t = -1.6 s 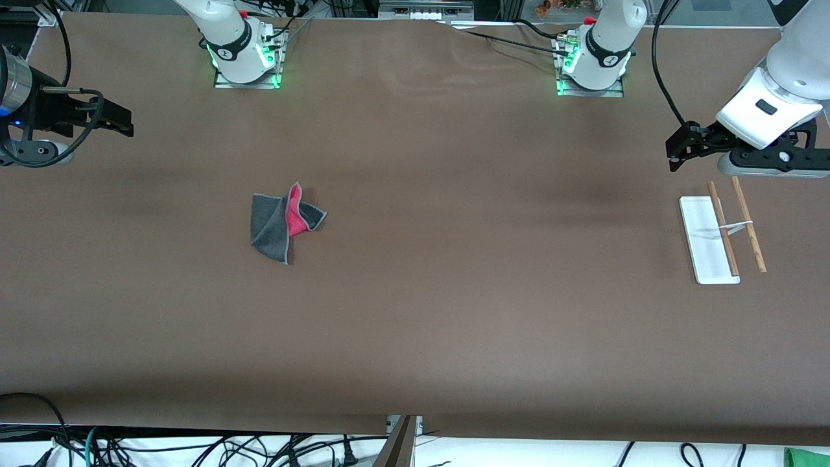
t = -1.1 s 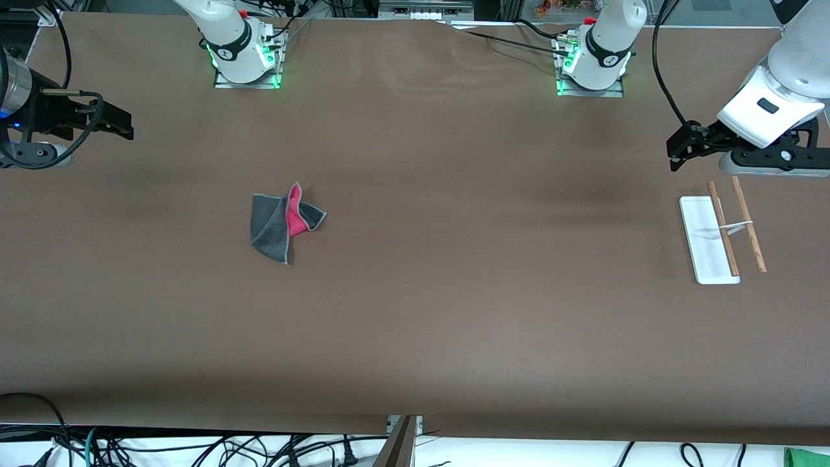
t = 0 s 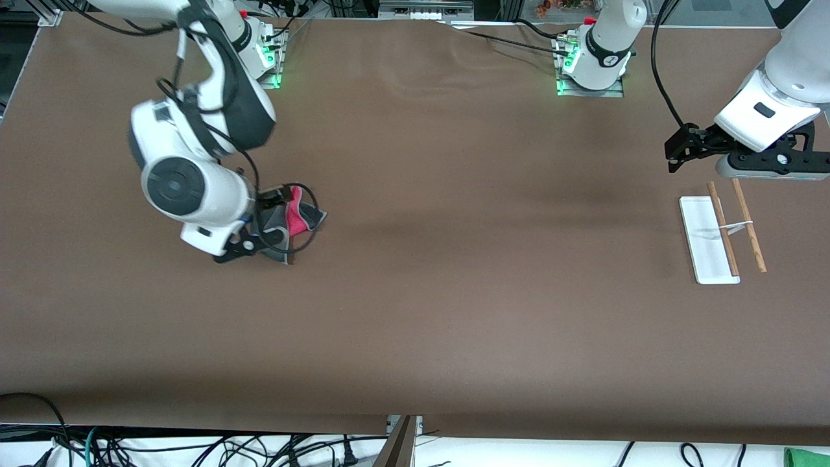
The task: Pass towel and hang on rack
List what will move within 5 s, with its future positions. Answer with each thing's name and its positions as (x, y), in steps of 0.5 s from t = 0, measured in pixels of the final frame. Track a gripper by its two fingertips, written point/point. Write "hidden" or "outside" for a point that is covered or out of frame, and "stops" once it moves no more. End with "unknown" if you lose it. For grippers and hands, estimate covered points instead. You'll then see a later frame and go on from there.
grey and pink towel: (284, 222) (284, 222) (284, 222) (284, 222) (285, 224) (302, 224) (322, 223) (333, 232) (357, 223) (389, 200) (417, 180)
robot's left gripper: (672, 168)/(728, 170) (672, 168)/(728, 170) (672, 168)/(728, 170) (672, 168)/(728, 170) (672, 169)/(728, 170) (672, 167)/(727, 168) (672, 166)/(728, 168) (665, 165)/(718, 167) (623, 165)/(667, 176) (575, 160)/(602, 192) (523, 170)/(527, 213)
robot's right gripper: (240, 215)/(281, 202) (275, 230)/(310, 216) (286, 232)/(317, 217) (283, 234)/(313, 217) (291, 220)/(310, 208) (302, 215)/(307, 212) (314, 212)/(314, 211) (325, 201)/(325, 201) (347, 186)/(348, 185) (373, 176)/(373, 175) (410, 147)/(411, 146)

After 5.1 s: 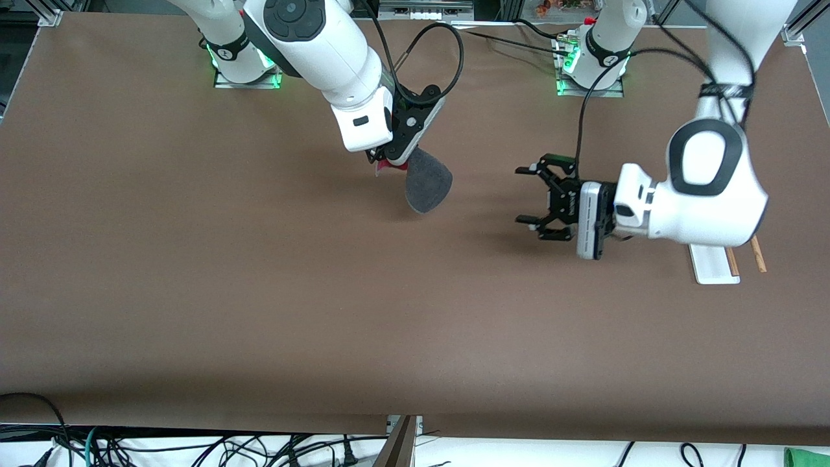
grey and pink towel: (420, 178) (427, 170) (435, 162) (441, 157) (448, 151) (448, 153) (448, 156) (447, 158) (442, 165) stops
robot's left gripper: (518, 173)/(519, 216) (478, 176)/(469, 221) (462, 173)/(449, 213) (472, 192)/(461, 231) (465, 180)/(448, 217) (457, 176)/(449, 189) (461, 177)/(451, 195) (483, 177)/(464, 210) (476, 172)/(456, 202) (460, 170)/(446, 188) (455, 175)/(455, 176)
robot's right gripper: (411, 148)/(412, 147) (430, 134)/(430, 133) (431, 132)/(431, 131) (441, 127)/(442, 126) (456, 118)/(456, 117) (461, 118)/(461, 117) (461, 120)/(461, 119) (456, 128)/(456, 127) (450, 138)/(450, 137) stops

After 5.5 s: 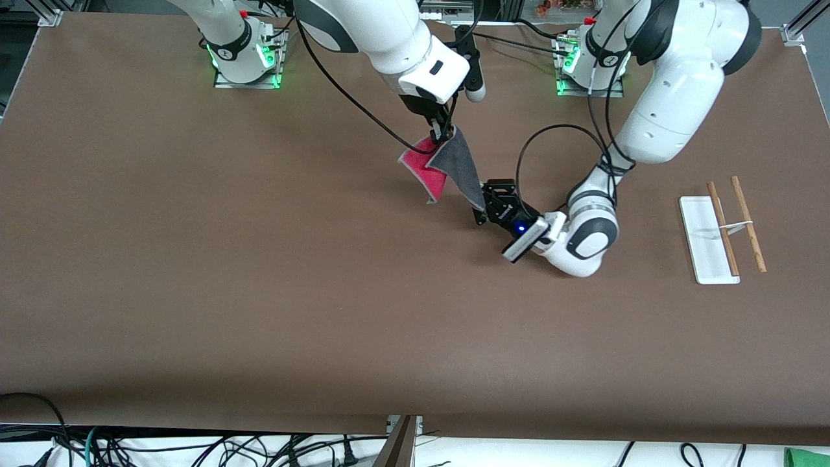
grey and pink towel: (444, 167) (462, 192) (501, 214) (609, 215) (716, 215) (751, 214) (747, 214) (740, 216) (732, 219) stops
robot's left gripper: (464, 181)/(464, 182) (492, 187)/(492, 187) (519, 198)/(519, 199) (626, 205)/(626, 206) (754, 193)/(754, 193) (788, 185)/(788, 185) (793, 195)/(793, 196) (793, 201)/(797, 217) outside (819, 214)/outside (712, 213)/(759, 235)
robot's right gripper: (451, 139)/(451, 138) (434, 160)/(435, 141) (347, 192)/(372, 151) (203, 204)/(240, 176) (66, 176)/(119, 158) (54, 153)/(112, 149) (67, 146)/(122, 145) stops

